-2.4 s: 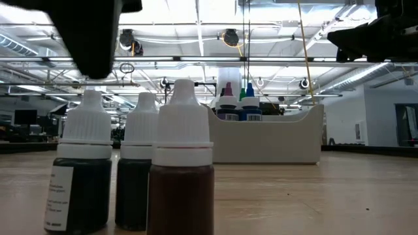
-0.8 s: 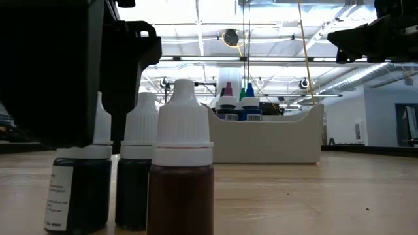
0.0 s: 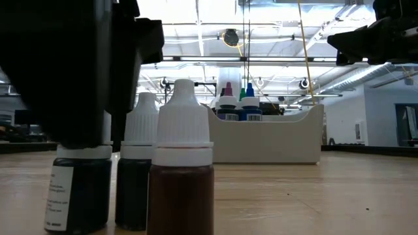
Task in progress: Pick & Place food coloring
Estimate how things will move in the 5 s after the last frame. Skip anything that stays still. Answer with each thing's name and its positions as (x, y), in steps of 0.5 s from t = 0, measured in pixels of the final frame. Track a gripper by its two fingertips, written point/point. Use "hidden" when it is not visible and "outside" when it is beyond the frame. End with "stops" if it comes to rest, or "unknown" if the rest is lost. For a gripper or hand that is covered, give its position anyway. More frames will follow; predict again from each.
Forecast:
dark dropper bottle with white label: (81, 164) (76, 166) (74, 166) (72, 165) (165, 47) (255, 11) (282, 53) (279, 93) (276, 118) hidden hidden
robot's left gripper: (109, 155)/(73, 152) (98, 154)/(74, 152) (94, 154)/(61, 153) (81, 154)/(62, 154) (151, 25)/(148, 16) outside (289, 45)/(292, 42) (281, 93)/(284, 92) (281, 113)/(283, 113) (280, 123)/(282, 124) (277, 130)/(279, 130)
robot's right gripper: (331, 46)/(331, 46) (331, 47)/(331, 47) (332, 51)/(331, 51) (332, 50)/(331, 50) (332, 50)/(331, 50) (331, 47)/(330, 48) (322, 48)/(322, 49) (322, 53)/(322, 53) stops

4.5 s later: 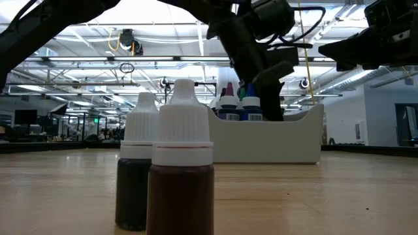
robot's left gripper: (280, 123)/(282, 124) (277, 130)/(279, 130) (281, 132)/(283, 133) (284, 131)/(286, 132) (280, 130)/(285, 131) (264, 13)/(266, 5) outside outside (102, 2)/(102, 2) (104, 24)/(104, 24) (101, 41)/(101, 40)
robot's right gripper: (322, 56)/(322, 56) (322, 56)/(322, 56) (322, 56)/(322, 56) (321, 43)/(321, 43) (321, 34)/(321, 34) (321, 34)/(321, 34) (324, 40)/(324, 40) (324, 39)/(324, 40) (324, 44)/(323, 44) (324, 48)/(323, 48) (324, 55)/(324, 55)

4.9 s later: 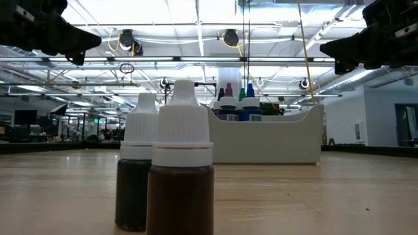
robot's left gripper: (103, 41)/(102, 41) (104, 66)/(104, 65) (105, 69)/(104, 67) (106, 82)/(106, 81) (111, 58)/(110, 56) (112, 60)/(111, 58) (111, 67)/(110, 65) stops
robot's right gripper: (324, 54)/(324, 54) (328, 51)/(328, 51) (310, 9)/(310, 9) outside outside outside outside outside/(165, 32) (216, 63)/(180, 81) (211, 65)/(179, 83) (209, 96)/(179, 107)

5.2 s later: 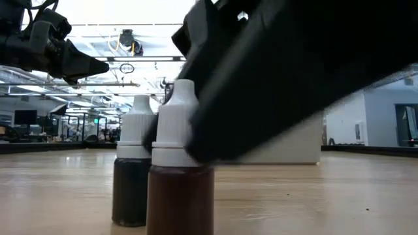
red-brown dropper bottle: (182, 167) (182, 167) (193, 80) hidden hidden (284, 92) (283, 106) (284, 118) (278, 129) hidden hidden
white caddy of colored bottles: (257, 136) (257, 136) (257, 136) (257, 136) (257, 136) (257, 136) (257, 136) (258, 136) (262, 136) (269, 136) (270, 136)
robot's left gripper: (111, 69)/(110, 67) (111, 69)/(110, 68) (111, 69)/(110, 68) (110, 72)/(110, 71) (108, 84)/(107, 83) (109, 81)/(108, 80) (111, 66)/(111, 65) (112, 63)/(111, 61) stops
robot's right gripper: (211, 118)/(181, 123) (203, 120)/(175, 125) (194, 97)/(184, 101) outside (279, 53)/(278, 55) (283, 81)/(282, 82) (280, 97)/(279, 97) (282, 108)/(280, 108) (276, 121)/(275, 121) (283, 125)/(282, 125) (285, 126)/(282, 126)

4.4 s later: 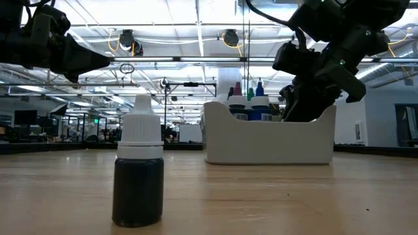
robot's left gripper: (112, 62)/(111, 61) (112, 62)/(111, 61) (112, 62)/(111, 61) (112, 62)/(111, 61) (112, 62)/(111, 61) (111, 63)/(110, 61) (157, 33)/(156, 31) (213, 24)/(212, 15) (180, 88)/(139, 36) (175, 146)/(135, 138) (157, 153)/(119, 151)
robot's right gripper: (282, 124)/(281, 124) (285, 126)/(282, 125) (290, 107)/(286, 108) (314, 48)/(313, 48) (335, 56)/(335, 56) (340, 34)/(340, 34) (340, 32)/(340, 32) (345, 27)/(345, 27) stops

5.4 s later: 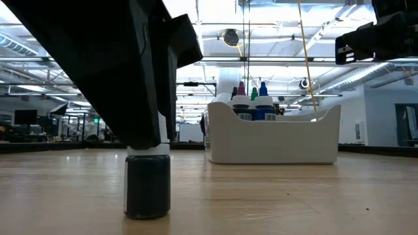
dark green dropper bottle: (148, 160) (258, 50) (297, 37) (301, 100) (291, 105) hidden hidden hidden hidden hidden hidden
robot's left gripper: (159, 151)/(141, 151) (256, 50)/(256, 44) (301, 31)/(303, 29) (303, 96)/(305, 95) (292, 107)/(294, 107) (291, 127)/(294, 127) (290, 129)/(295, 130) (303, 109)/(309, 109) (282, 3)/outside outside outside
robot's right gripper: (344, 27)/(344, 27) (331, 37)/(331, 37) (326, 46)/(326, 46) (326, 40)/(326, 40) (326, 40)/(326, 40) (326, 40)/(326, 40) (326, 40)/(326, 40) (326, 40)/(326, 40) (327, 43)/(327, 43) (336, 26)/(336, 26) (333, 24)/(333, 24)

